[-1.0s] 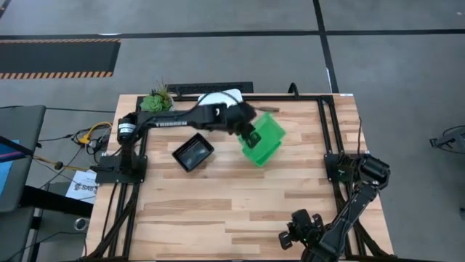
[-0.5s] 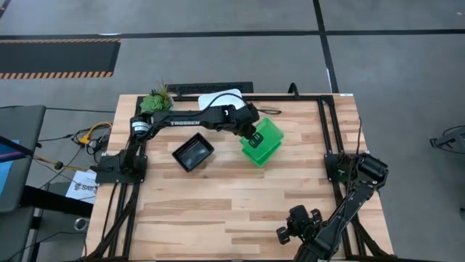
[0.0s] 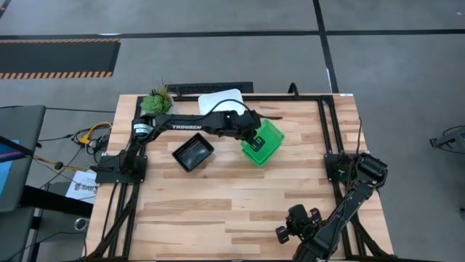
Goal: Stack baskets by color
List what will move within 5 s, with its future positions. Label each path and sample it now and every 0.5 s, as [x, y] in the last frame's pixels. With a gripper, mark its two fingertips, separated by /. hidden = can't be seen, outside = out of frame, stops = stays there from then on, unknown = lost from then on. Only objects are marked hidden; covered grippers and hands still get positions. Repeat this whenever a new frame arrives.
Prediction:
robot's left gripper: [255, 133]/[255, 133] [255, 138]/[255, 138] [253, 141]/[256, 144] [242, 135]/[248, 143] [231, 118]/[231, 133] [153, 113]/[146, 131] [188, 166]/[178, 178] [193, 175]/[184, 185] [162, 157]/[150, 167] [183, 159]/[174, 168] [185, 152]/[179, 161]
robot's right gripper: [286, 218]/[288, 217] [285, 219]/[288, 218] [285, 219]/[288, 218] [283, 216]/[285, 214] [257, 174]/[259, 171] [292, 123]/[295, 120] [303, 142]/[304, 139] [285, 166]/[284, 163] [299, 130]/[298, 127] [301, 133]/[301, 131] [298, 129]/[298, 127]

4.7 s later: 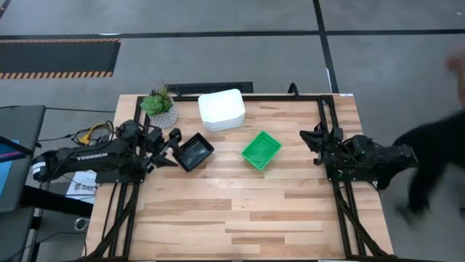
robot's left gripper: [186, 156]/[178, 165] [177, 157]/[169, 165] [185, 143]/[182, 152] [179, 153]/[175, 164] [181, 160]/[178, 170] [182, 156]/[180, 166] stops
robot's right gripper: [301, 133]/[301, 130] [296, 130]/[297, 128] [296, 133]/[296, 131] [296, 134]/[296, 132] [292, 137]/[293, 135] stops

